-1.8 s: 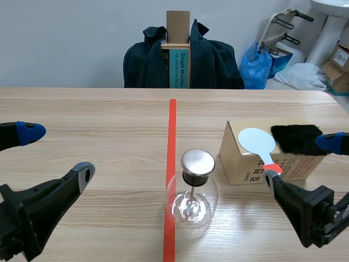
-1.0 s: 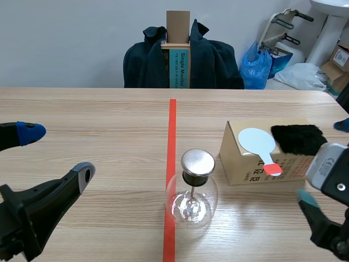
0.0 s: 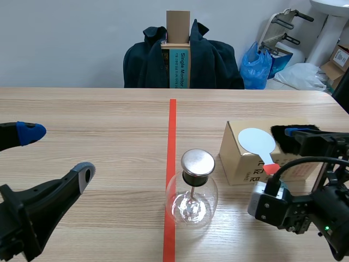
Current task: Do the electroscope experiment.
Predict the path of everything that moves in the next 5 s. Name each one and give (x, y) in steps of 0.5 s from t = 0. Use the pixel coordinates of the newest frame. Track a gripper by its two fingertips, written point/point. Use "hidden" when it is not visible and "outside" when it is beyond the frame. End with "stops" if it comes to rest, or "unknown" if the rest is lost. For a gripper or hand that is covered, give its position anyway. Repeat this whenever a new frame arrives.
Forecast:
white plastic paddle with red-taped handle: (260, 147) (260, 147) (260, 147) (262, 134) (277, 102) hidden hidden (329, 4) (283, 70) (235, 138) (222, 148)
robot's left gripper: (39, 132)/(84, 162) (39, 132)/(84, 162) (39, 132)/(84, 162) (39, 132)/(84, 162) (40, 133)/(84, 165) (52, 166)/(52, 166) (71, 162)/(71, 162) (143, 190)/(143, 190) (154, 195)/(154, 195) stops
robot's right gripper: (273, 181)/(288, 136) (261, 186)/(271, 141) (265, 172)/(269, 155) (271, 152)/(271, 151) (288, 124)/(288, 123) outside outside outside (278, 116)/(278, 115) (257, 158)/(257, 157) (240, 176)/(240, 175)

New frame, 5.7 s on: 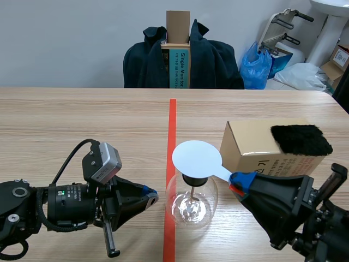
white plastic paddle with red-taped handle: (203, 163) (224, 149) (239, 138) (229, 143) (209, 157) (208, 158) (226, 143) (262, 121) hidden hidden hidden
robot's left gripper: (154, 195)/(154, 195) (154, 195)/(154, 195) (154, 195)/(154, 195) (154, 195)/(154, 195) (154, 195)/(154, 195) (154, 195)/(154, 195) (154, 195)/(154, 195) (154, 196)/(154, 196) (154, 196)/(154, 196) (127, 171)/(127, 171) (62, 172)/(62, 172)
robot's right gripper: (234, 185)/(234, 185) (244, 171)/(244, 170) (261, 156)/(262, 156) (250, 165)/(250, 164) (236, 181)/(236, 180) (235, 183)/(235, 182) (249, 164)/(250, 164) (291, 128)/(291, 128) outside outside outside

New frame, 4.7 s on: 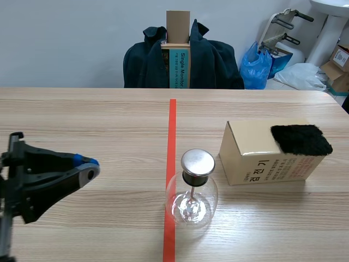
white plastic paddle with red-taped handle: hidden hidden hidden (309, 145) (315, 146) (317, 146) (315, 148) (312, 149) (316, 150) (321, 151) (324, 152)
robot's left gripper: (96, 165)/(96, 165) (57, 150)/(68, 197) (59, 153)/(72, 211) (59, 153)/(72, 211) (59, 155)/(73, 213) stops
robot's right gripper: outside outside (325, 145)/(325, 144) (322, 164)/(322, 164) (304, 173)/(305, 172) (314, 174)/(314, 173) (314, 173)/(314, 172) (327, 176)/(328, 175) (307, 176)/(307, 175) (326, 176)/(327, 175) (315, 178)/(315, 178)

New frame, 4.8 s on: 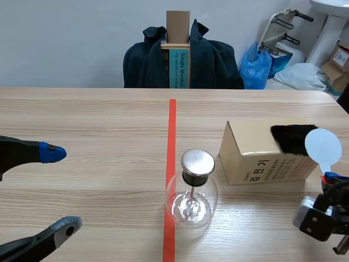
white plastic paddle with red-taped handle: (324, 152) (324, 151) (333, 126) (344, 94) hidden hidden hidden hidden (247, 125) (238, 140) (224, 154)
robot's left gripper: (60, 156)/(73, 214) (60, 155)/(73, 213) (60, 155)/(73, 213) (60, 155)/(73, 213) (60, 155)/(73, 213) (91, 208)/(91, 208) (146, 200)/(146, 200) (150, 203)/(150, 203) stops
robot's right gripper: (324, 179)/(324, 178) (313, 178)/(313, 177) (328, 180)/(328, 179) outside outside outside outside (277, 72)/(278, 71) (266, 150)/(267, 149) (268, 168)/(268, 168) (245, 183)/(245, 182)

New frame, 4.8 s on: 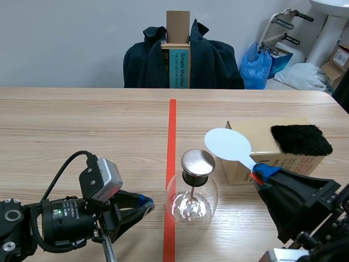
white plastic paddle with red-taped handle: (233, 150) (210, 160) (218, 157) (236, 148) (252, 141) (229, 146) (211, 157) (208, 161) (235, 144) (235, 143) (227, 147)
robot's right gripper: (256, 175)/(256, 174) (239, 187)/(239, 186) (238, 186)/(238, 185) (258, 170)/(258, 170) (277, 161)/(277, 161) (252, 169)/(252, 168) (237, 183)/(237, 182) (235, 186)/(235, 185) (255, 168)/(255, 167) (280, 155)/(281, 154) (255, 168)/(255, 167)

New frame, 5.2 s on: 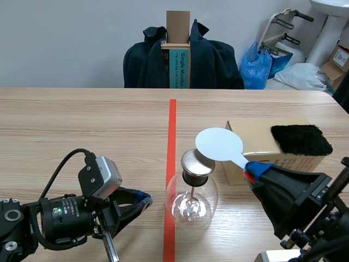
white plastic paddle with red-taped handle: (224, 149) (219, 153) (218, 153) (220, 152) (224, 150) (255, 137) (261, 134) (230, 148) (212, 158) (221, 153) (234, 145)
robot's right gripper: (248, 173)/(248, 172) (243, 178)/(243, 177) (243, 178)/(243, 177) (243, 178)/(243, 177) (245, 176)/(245, 175) (273, 158)/(274, 157) (284, 154)/(285, 153) (251, 171)/(251, 171) (237, 184)/(238, 183) (237, 185)/(237, 184) (246, 176)/(246, 175)

